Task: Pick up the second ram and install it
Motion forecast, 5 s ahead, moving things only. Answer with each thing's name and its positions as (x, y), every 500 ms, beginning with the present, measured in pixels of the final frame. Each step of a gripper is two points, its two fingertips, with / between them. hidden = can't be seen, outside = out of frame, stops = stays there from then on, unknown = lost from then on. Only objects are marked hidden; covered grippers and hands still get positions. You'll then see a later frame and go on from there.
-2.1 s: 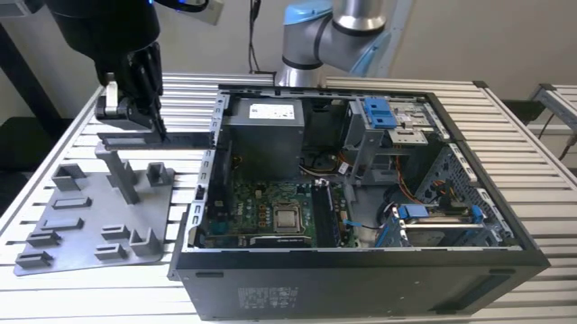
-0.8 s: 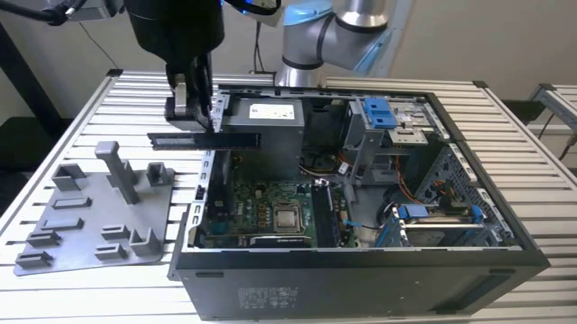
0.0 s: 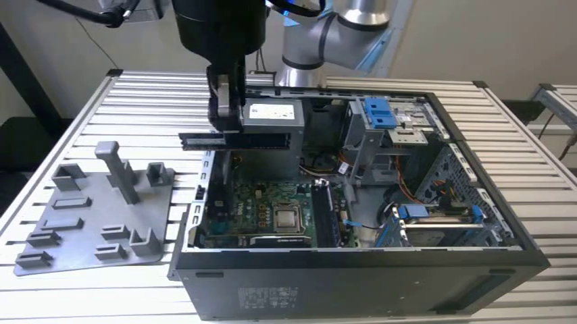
RAM stick: (235, 141) (253, 141) (269, 141) (280, 141) (292, 141) (301, 141) (308, 142) (316, 142) (325, 143) (333, 143) (339, 143)
gripper: (234, 138)/(234, 140) (252, 138)/(252, 140) (268, 138)/(268, 140) (280, 138)/(281, 140) (291, 138)/(292, 140) (300, 138)/(300, 140) (307, 138)/(307, 140) (313, 138)/(314, 141) (320, 139)/(320, 141) (333, 138)/(334, 141) (349, 138)/(349, 140)

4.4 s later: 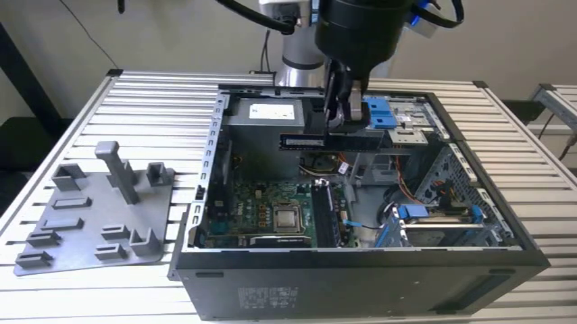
RAM stick: (332, 143) (338, 143) (343, 143) (349, 143) (355, 143) (356, 142) (354, 136) (352, 129) (351, 122) (349, 118) (348, 114)
gripper: (330, 138)/(330, 141) (346, 138)/(346, 141) (356, 138)/(357, 140) (356, 138)/(357, 140) (356, 138)/(357, 140) (356, 137)/(357, 139) (354, 132)/(355, 135) (352, 125)/(352, 127) (349, 118)/(350, 120) (348, 114)/(348, 115) (346, 110)/(347, 112)

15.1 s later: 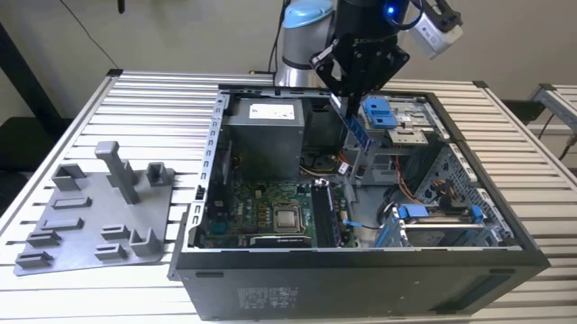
RAM stick: (351, 122) (351, 123) (351, 125) (351, 127) (351, 129) (351, 130) (351, 132) (351, 135) (351, 138) stops
gripper: (349, 112)/(347, 113) (348, 112)/(345, 113) (347, 113)/(345, 113) (348, 113)/(345, 114) (347, 114)/(345, 114) (347, 115)/(345, 115) (349, 116)/(347, 116) (350, 121)/(348, 121) stops

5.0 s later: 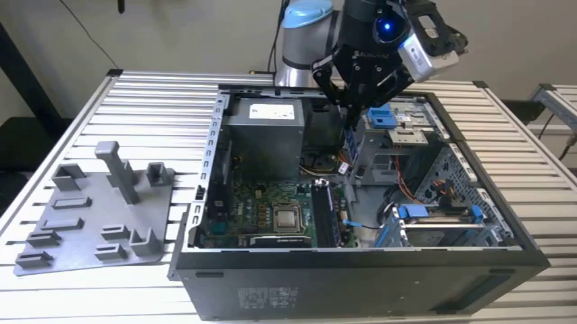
RAM stick: (350, 140) (348, 143) (347, 145) (346, 149) (345, 152) (344, 155) (344, 158) (343, 162) (341, 166) (340, 170) (338, 174)
gripper: (350, 124)/(347, 124) (348, 127)/(345, 127) (346, 129)/(344, 129) (346, 132)/(343, 132) (345, 136)/(342, 136) (344, 139)/(342, 139) (344, 142)/(342, 142) (344, 146)/(341, 146) (343, 151)/(340, 151) (340, 154)/(338, 154) (337, 158)/(335, 158)

